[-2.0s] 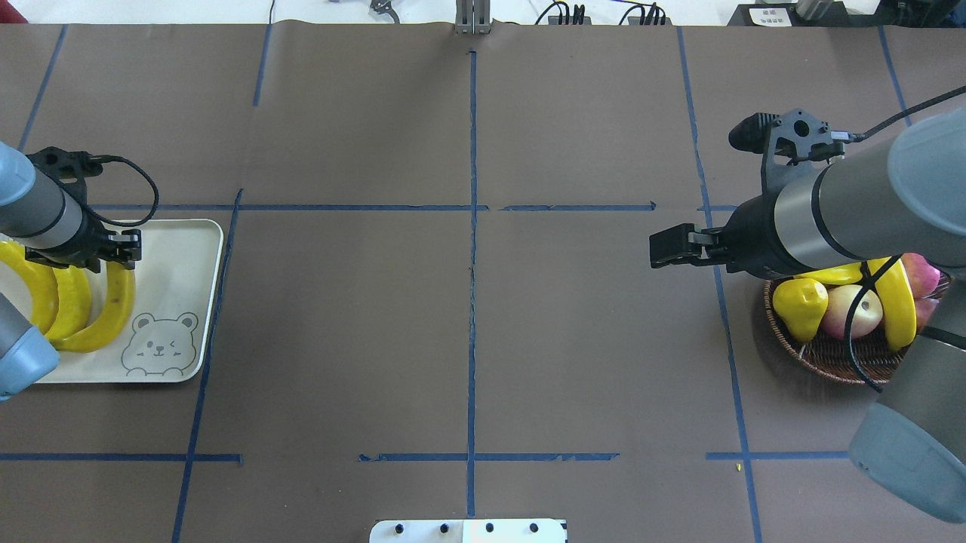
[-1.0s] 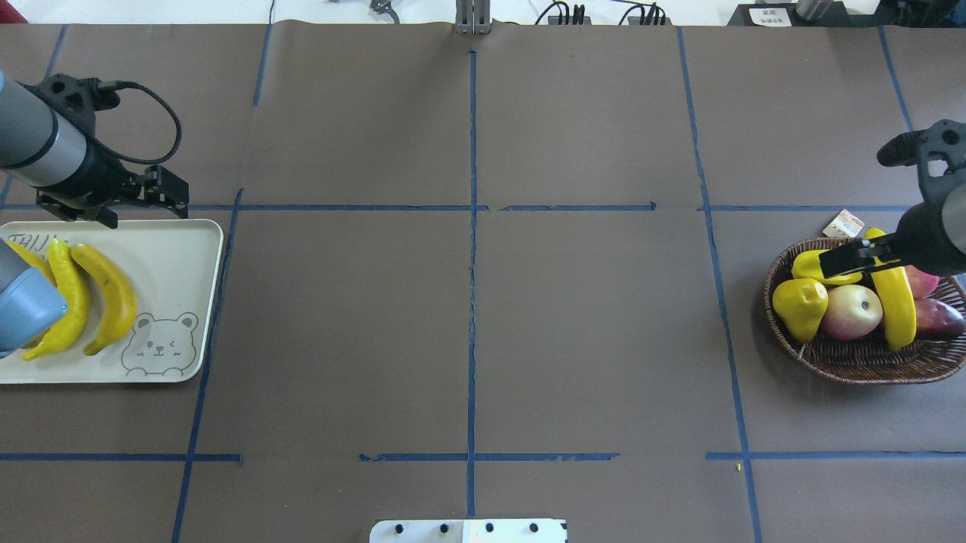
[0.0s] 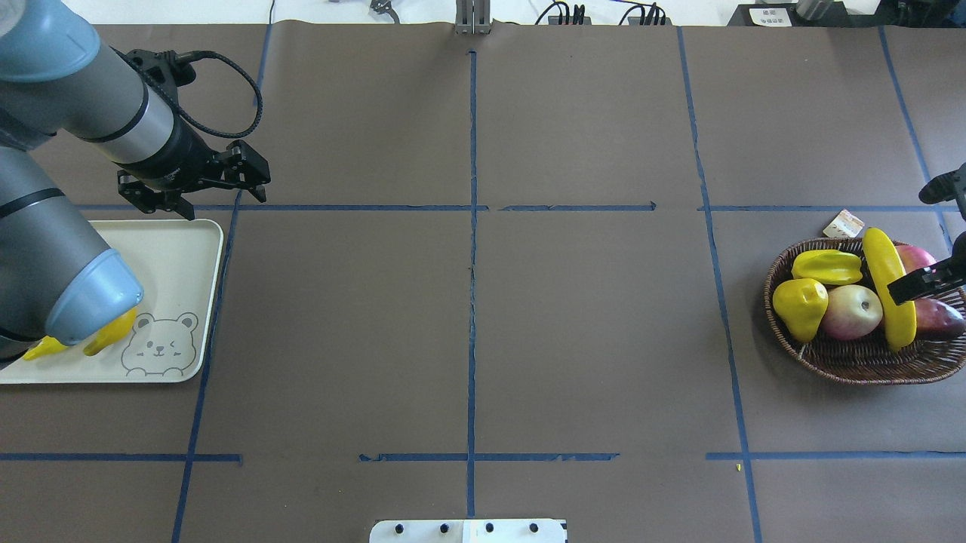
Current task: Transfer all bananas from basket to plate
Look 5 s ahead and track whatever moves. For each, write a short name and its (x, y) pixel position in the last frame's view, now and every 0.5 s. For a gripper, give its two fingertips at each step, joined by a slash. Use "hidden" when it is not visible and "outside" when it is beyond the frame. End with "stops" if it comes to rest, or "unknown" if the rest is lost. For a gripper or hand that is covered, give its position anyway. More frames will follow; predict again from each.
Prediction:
bright yellow banana: (892, 287) (892, 287) (892, 287) (891, 287) (890, 286) (898, 275) (894, 236) (811, 203) (644, 208) (533, 247) (488, 279)
robot's left gripper: (194, 213)/(260, 197) (196, 214)/(261, 198) (196, 214)/(262, 198) (196, 214)/(262, 198) (197, 214)/(262, 198) (197, 214)/(262, 198) (198, 213)/(264, 197) (226, 203)/(289, 181) (306, 192)/(357, 163) (384, 192)/(430, 154) (445, 236)/(494, 200)
robot's right gripper: (898, 296)/(962, 276) (885, 317)/(945, 295) (892, 322)/(937, 306) (889, 326)/(934, 310) (880, 322)/(920, 307) (892, 315)/(918, 305) (914, 279)/(942, 270) (779, 217)/(806, 215) (604, 221)/(632, 223) (502, 298)/(530, 297) (466, 325)/(495, 322)

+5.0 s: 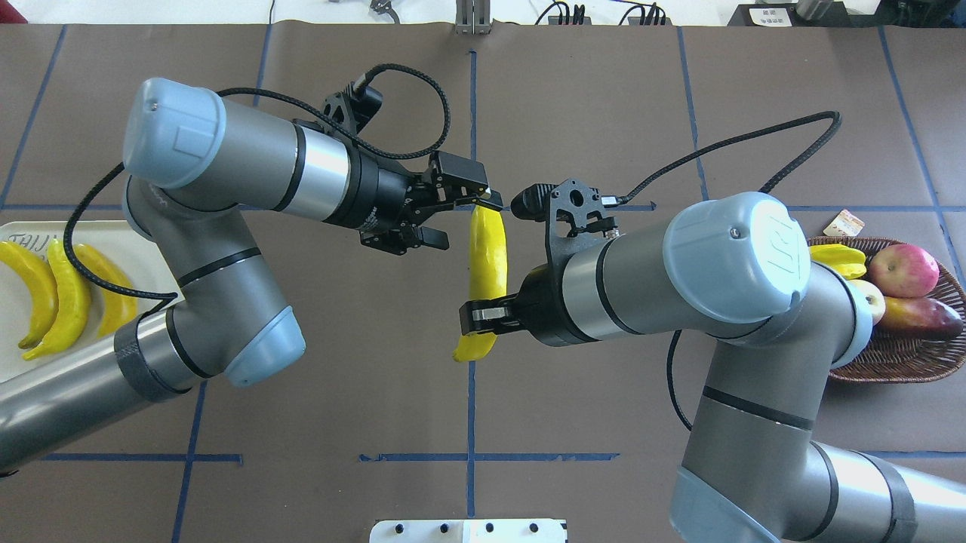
bright yellow banana: (486, 281) (482, 293) (476, 295) (434, 272) (381, 251) (251, 263) (166, 291) (152, 300) (159, 298) stops
robot's left gripper: (447, 238)/(496, 203) (469, 268)/(517, 238) (482, 260)/(503, 247) (470, 245)/(491, 233) (384, 215)/(405, 205) (243, 222)/(267, 215) (162, 262)/(187, 256) (132, 274)/(166, 267) (106, 256)/(172, 249) outside/(67, 191) outside
robot's right gripper: (465, 325)/(494, 322) (461, 326)/(490, 322) (460, 324)/(491, 320) (451, 320)/(519, 315) (507, 303)/(577, 303) (560, 290)/(629, 293) (618, 257)/(688, 255) (702, 213)/(773, 204) (862, 176)/(932, 158) outside outside

